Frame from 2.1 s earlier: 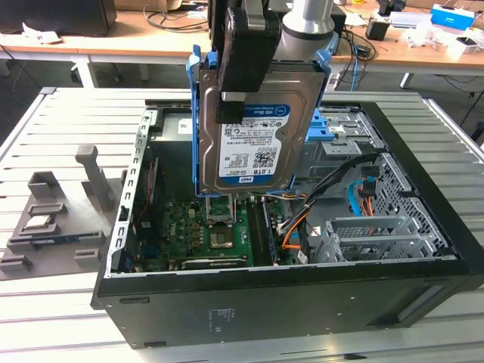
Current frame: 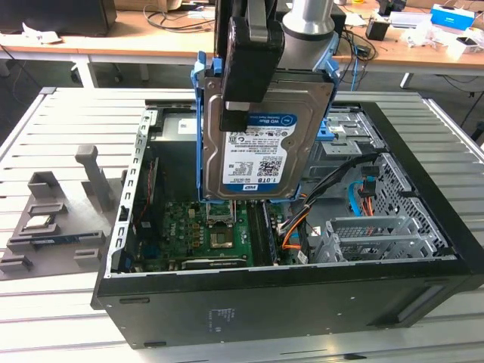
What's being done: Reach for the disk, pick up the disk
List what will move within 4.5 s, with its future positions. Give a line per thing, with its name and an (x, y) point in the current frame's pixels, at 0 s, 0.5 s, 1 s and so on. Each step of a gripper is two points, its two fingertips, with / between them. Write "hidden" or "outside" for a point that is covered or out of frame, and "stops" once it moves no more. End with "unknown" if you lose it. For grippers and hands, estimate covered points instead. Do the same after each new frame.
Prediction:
hard drive in blue caddy: (262, 134) (267, 140) (272, 145) (278, 151) (308, 153) (339, 154) (364, 157) (380, 160) (397, 164) (407, 166)
gripper: (224, 112)/(225, 132) (228, 116)/(230, 136) (231, 123)/(233, 144) (239, 128)/(241, 150) (258, 131)/(263, 153) (295, 133)/(303, 154) (333, 134)/(342, 155) (356, 135)/(368, 156) (377, 143)/(389, 163) (388, 152)/(401, 172)

